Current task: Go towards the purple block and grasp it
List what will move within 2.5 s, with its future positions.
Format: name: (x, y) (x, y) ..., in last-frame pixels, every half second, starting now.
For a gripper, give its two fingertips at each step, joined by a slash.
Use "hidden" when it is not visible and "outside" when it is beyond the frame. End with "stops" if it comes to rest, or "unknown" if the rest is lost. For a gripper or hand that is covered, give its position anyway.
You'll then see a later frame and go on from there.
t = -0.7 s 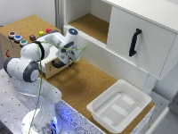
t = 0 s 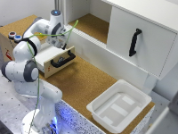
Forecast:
gripper: (65, 43)/(56, 39) (55, 35)/(44, 34) (44, 32)/(34, 34) (38, 30)/(29, 33) (37, 31)/(29, 35) (37, 32)/(29, 35)

